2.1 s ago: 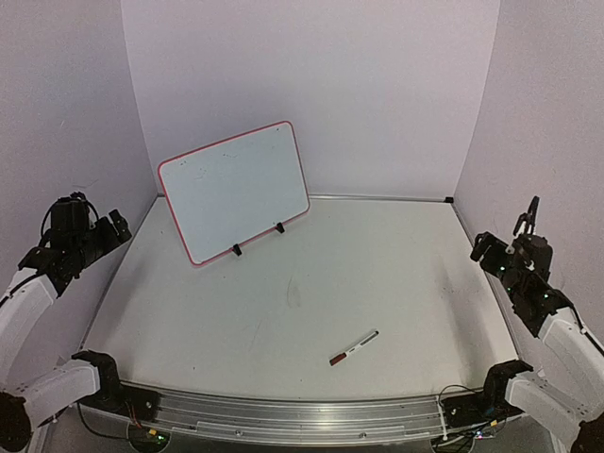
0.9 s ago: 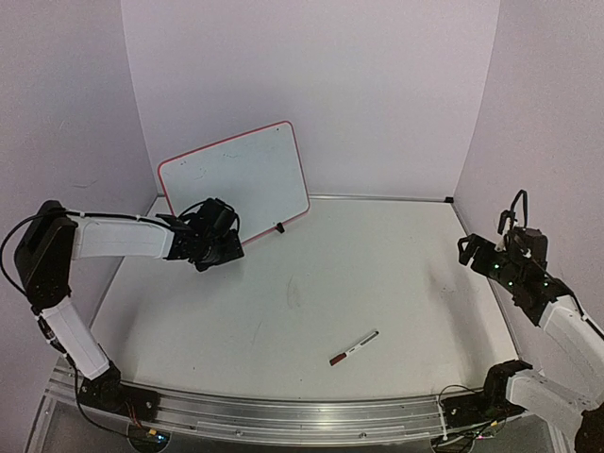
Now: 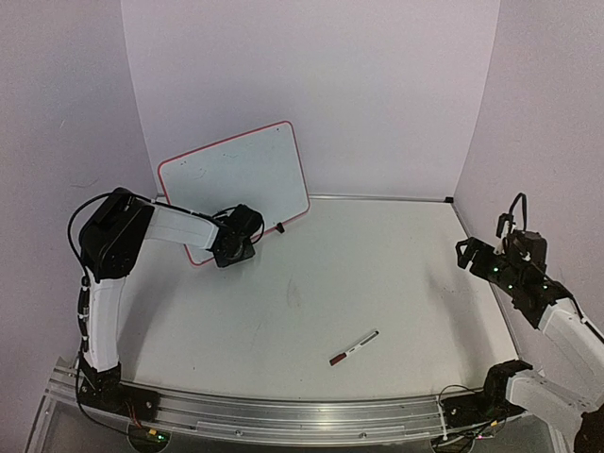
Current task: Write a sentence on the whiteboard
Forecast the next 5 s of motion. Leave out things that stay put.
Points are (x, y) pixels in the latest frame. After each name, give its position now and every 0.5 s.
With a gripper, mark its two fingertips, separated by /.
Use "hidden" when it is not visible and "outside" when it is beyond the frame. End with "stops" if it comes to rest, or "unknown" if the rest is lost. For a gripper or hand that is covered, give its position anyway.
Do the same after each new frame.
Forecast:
red-framed whiteboard: (236, 190) (236, 189) (235, 188) (235, 186) (235, 186) (237, 189) (256, 207) (287, 229) (292, 232) stops
left gripper: (243, 248)/(235, 249) (241, 247)/(236, 248) (238, 245)/(232, 246) (235, 242)/(229, 243) (234, 242)/(228, 243) (231, 247)/(226, 248) (248, 267)/(242, 268) (270, 294)/(263, 295) (280, 301)/(266, 300) (300, 326)/(291, 321) (340, 350)/(331, 343)
right gripper: (456, 246)/(459, 243) (454, 248)/(457, 245) (453, 249)/(456, 245) (451, 251)/(454, 246) (451, 252)/(453, 248) (448, 254)/(451, 249) (444, 256)/(447, 251) (433, 261)/(436, 256) (425, 264)/(427, 260) (422, 272)/(424, 268) (424, 273)/(426, 268)

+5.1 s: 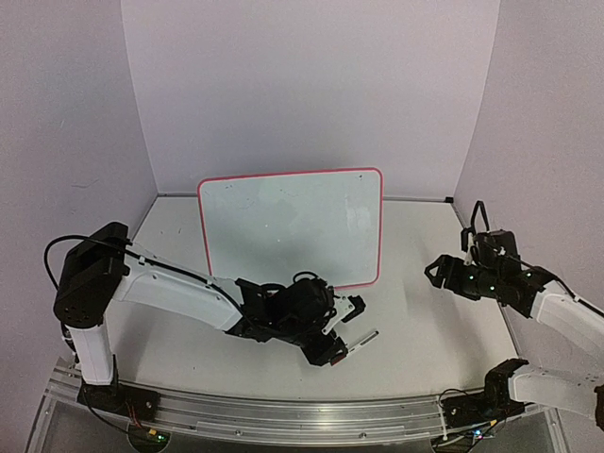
white marker pen: (358, 346) (358, 346) (358, 349) (358, 353) (357, 346) (368, 332) (370, 333) (371, 333) (371, 324) (372, 292) (372, 277)
dark red marker cap: (338, 359) (338, 359) (337, 360) (336, 361) (333, 355) (342, 344) (343, 345) (343, 346) (344, 334) (343, 296) (339, 279)
left gripper: (345, 353)/(337, 346) (341, 362)/(333, 353) (340, 363)/(334, 355) (339, 364)/(336, 358) (336, 358)/(333, 353) (341, 347)/(338, 343) (343, 349)/(340, 344) (343, 350)/(341, 345) (335, 339)/(334, 333) (320, 300)/(318, 295) (333, 284)/(331, 278)
right gripper: (424, 273)/(427, 268) (422, 274)/(425, 271) (419, 276)/(422, 272) (415, 279)/(417, 275) (400, 299)/(397, 293) (386, 325)/(375, 315) (374, 331)/(370, 323) (370, 335)/(367, 329) (370, 325)/(368, 320) (373, 293)/(372, 288) (371, 278)/(370, 273)

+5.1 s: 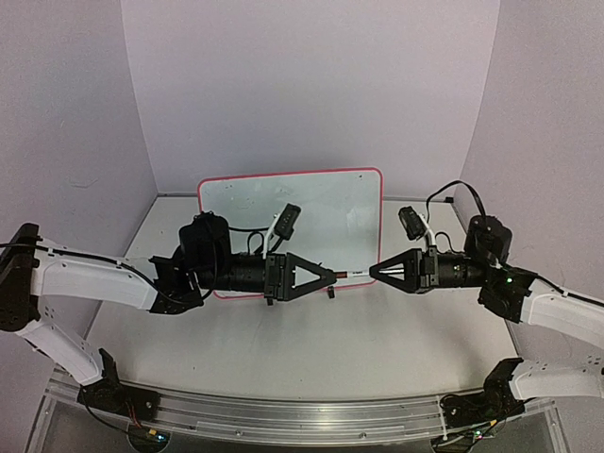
white marker pen: (372, 273) (371, 273) (368, 276) (364, 276) (367, 277) (371, 278) (365, 284) (355, 293) (347, 295) (341, 295) (339, 296)
dark red marker cap: (338, 275) (335, 275) (332, 279) (321, 276) (287, 295) (253, 315) (244, 329) (245, 340) (246, 345) stops
left gripper: (337, 279)/(335, 274) (338, 279)/(336, 274) (335, 281)/(334, 275) (325, 278)/(324, 272) (293, 297)/(292, 292) (260, 317)/(258, 313) (250, 329)/(249, 324) (250, 337)/(248, 331) (242, 332)/(241, 327) (214, 262)/(212, 257) (206, 218)/(203, 214)
right gripper: (370, 275)/(370, 269) (368, 275)/(368, 268) (365, 279)/(364, 272) (365, 278)/(364, 272) (368, 279)/(368, 273) (372, 280)/(373, 275) (366, 286)/(366, 281) (356, 294)/(356, 289) (348, 297)/(348, 292) (342, 298)/(342, 292) (339, 298)/(339, 293)

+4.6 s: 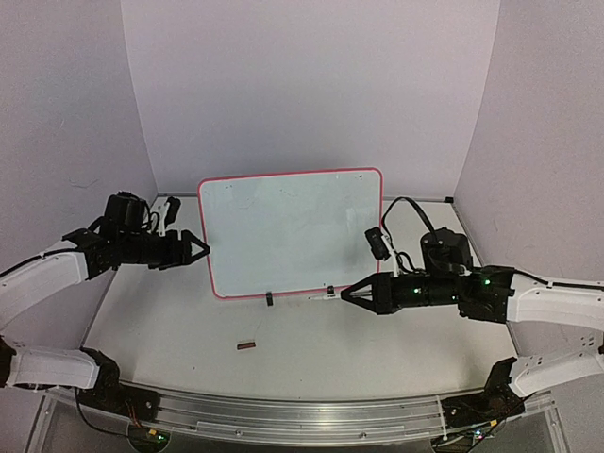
white marker pen: (341, 295) (338, 297) (333, 300) (324, 300) (293, 275) (264, 248) (242, 226) (239, 221) (239, 220) (244, 241) (247, 226)
left gripper: (210, 252)/(208, 247) (206, 215)/(203, 211) (209, 209)/(207, 205) (208, 218)/(206, 214) (207, 226)/(205, 221) (207, 231)/(206, 226) (208, 236)/(207, 231) stops
right gripper: (341, 298)/(341, 293) (338, 298)/(338, 293) (333, 302)/(333, 296) (324, 302)/(324, 297) (292, 277)/(293, 272) (263, 250)/(264, 246) (240, 228)/(241, 223) (238, 223)/(239, 218) (238, 222)/(239, 218) (244, 242)/(244, 238) (247, 228)/(247, 223)

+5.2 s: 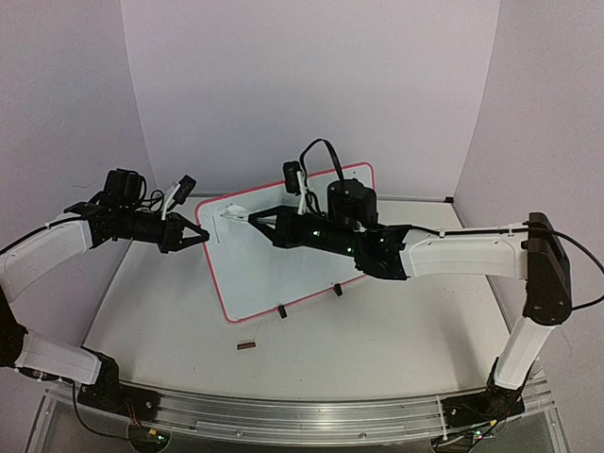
white marker pen: (249, 219) (252, 216) (247, 223) (246, 227) (246, 231) (256, 235) (260, 227) (259, 218) (258, 222) (259, 228) (261, 235)
right gripper: (248, 221)/(249, 216) (251, 218)/(252, 213) (246, 225)/(247, 220) (245, 229)/(246, 224) (246, 234)/(247, 228) (255, 237)/(256, 232) (260, 229)/(261, 223) (259, 220)/(259, 214) (257, 224)/(258, 219) (259, 230)/(259, 224) (261, 237)/(262, 231)

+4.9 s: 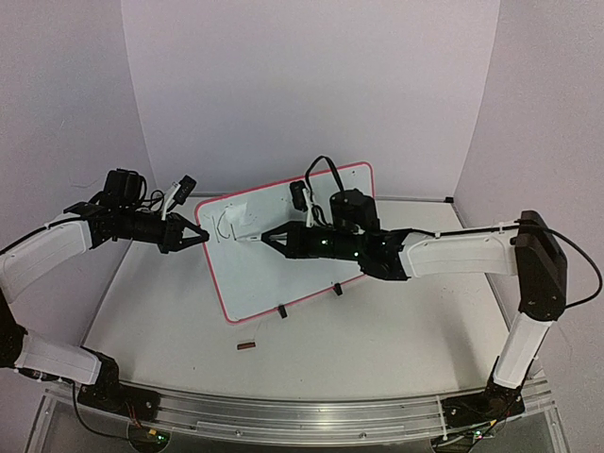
white marker pen: (261, 238) (261, 227) (257, 219) (256, 221) (261, 224) (264, 223) (265, 227) (266, 233) (267, 230) (270, 226) (272, 223)
right gripper: (261, 240)/(261, 234) (261, 229)/(262, 224) (256, 221)/(257, 216) (255, 223)/(256, 218) (261, 226)/(262, 220) (264, 225)/(264, 219) (264, 229)/(265, 224) (266, 235)/(266, 230) (266, 232)/(267, 226) (269, 228)/(270, 222) (272, 224)/(272, 219)

